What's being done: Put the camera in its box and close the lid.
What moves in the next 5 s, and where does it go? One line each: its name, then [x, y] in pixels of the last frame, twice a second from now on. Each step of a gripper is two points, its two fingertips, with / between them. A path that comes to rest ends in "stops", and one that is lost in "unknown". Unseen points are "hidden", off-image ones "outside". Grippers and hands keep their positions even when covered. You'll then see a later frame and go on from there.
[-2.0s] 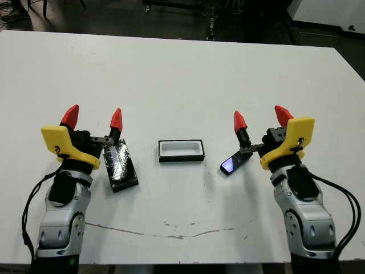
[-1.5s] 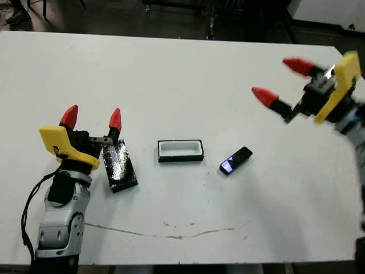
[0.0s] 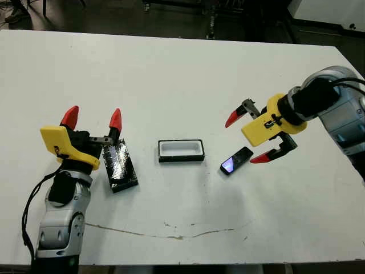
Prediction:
small black camera: [236, 160] [236, 160] [236, 160] [235, 159] [234, 158] [234, 157] [227, 130] [215, 86] [193, 97] [183, 118] [181, 128]
right gripper: [250, 162]/[226, 127] [251, 166]/[227, 134] [250, 169]/[229, 141] [245, 167]/[229, 146] [239, 166]/[229, 151] [238, 165]/[229, 152] [228, 138]/[224, 124] [211, 95]/[216, 79] [191, 106]/[196, 91] [181, 126]/[185, 112] [180, 137]/[180, 122]

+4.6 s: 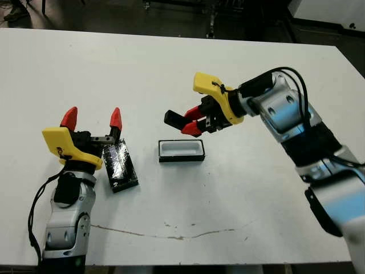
small black camera: [182, 123] [180, 129] [179, 131] [180, 137] [181, 141] [182, 145] [182, 146] stops
right gripper: [181, 132]/[184, 117] [180, 138]/[180, 123] [179, 140]/[178, 125] [180, 145]/[180, 130] [181, 149]/[180, 135] [182, 153]/[181, 139] [182, 154]/[181, 139] [184, 154]/[181, 137] [185, 155]/[181, 133] [186, 132]/[190, 106] [187, 108]/[199, 80]

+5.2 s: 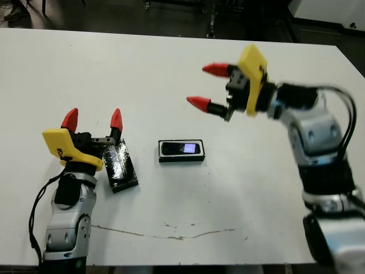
left gripper: [76, 108]/[118, 109] [76, 108]/[118, 108] [77, 108]/[118, 108] [78, 108]/[119, 108] [77, 108]/[118, 108] [75, 106]/[117, 107] [70, 101]/[113, 106] [69, 73]/[109, 99] [99, 74]/[99, 116] [127, 109]/[94, 146] [136, 133]/[96, 163]
right gripper: [187, 99]/[202, 69] [183, 107]/[190, 94] [172, 124]/[175, 118] [163, 139]/[164, 136] [165, 144]/[165, 141] [186, 129]/[187, 126] [228, 99]/[230, 96] [254, 94]/[257, 91] [259, 100]/[262, 98] [256, 102]/[259, 99] [255, 103]/[257, 100]

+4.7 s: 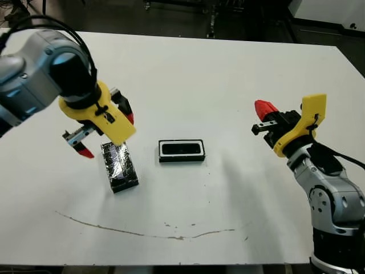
glossy black box lid: [120, 166] [120, 166] [120, 166] [120, 166] [120, 166] [120, 166] [120, 166] [118, 167] [121, 163] [123, 159] [122, 159]
left gripper: [133, 124]/[94, 158] [138, 139]/[97, 166] [142, 152]/[100, 173] [142, 157]/[100, 173] [140, 159]/[100, 174] [138, 156]/[100, 172] [135, 156]/[103, 171] [131, 159]/[104, 173] [129, 150]/[105, 162] [125, 138]/[104, 153] [124, 139]/[105, 156]
right gripper: [255, 102]/[258, 100] [254, 103]/[257, 101] [254, 104]/[257, 102] [253, 107]/[256, 104] [252, 109]/[255, 107] [251, 110]/[254, 108] [251, 111]/[254, 108] [251, 110]/[254, 108] [250, 111]/[253, 109] [248, 113]/[251, 110] [246, 114]/[249, 112]

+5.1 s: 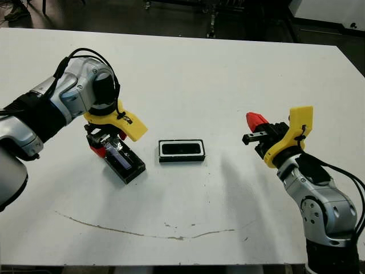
glossy black box lid: [121, 160] [121, 160] [119, 164] [116, 167] [119, 161] [122, 144] [127, 132] [132, 128] [137, 127] [141, 134] [146, 140]
left gripper: [124, 140]/[105, 158] [125, 144]/[105, 162] [124, 152]/[100, 171] [121, 155]/[104, 174] [123, 152]/[109, 170] [127, 134]/[116, 155] [130, 122]/[126, 144] [131, 120]/[136, 139] [134, 120]/[144, 138] [139, 125]/[147, 145] [144, 129]/[150, 151]

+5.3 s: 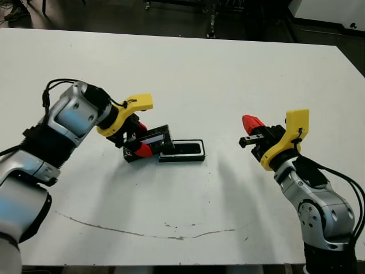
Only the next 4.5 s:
glossy black box lid: [148, 144] [152, 146] [156, 148] [159, 148] [163, 148] [167, 148] [175, 148] [181, 148] [184, 150] [186, 151]
left gripper: [147, 132]/[152, 155] [150, 135]/[156, 157] [153, 137]/[160, 159] [159, 137]/[164, 160] [164, 136]/[168, 161] [166, 136]/[171, 160] [174, 136]/[179, 160] [180, 136]/[185, 160] [185, 137]/[189, 162] [187, 138]/[190, 164]
right gripper: [242, 117]/[245, 115] [242, 118]/[245, 115] [242, 118]/[245, 116] [242, 118]/[245, 116] [242, 119]/[245, 116] [244, 119]/[247, 117] [246, 119]/[249, 117] [247, 120]/[250, 117] [247, 121]/[250, 119] [248, 123]/[250, 121]

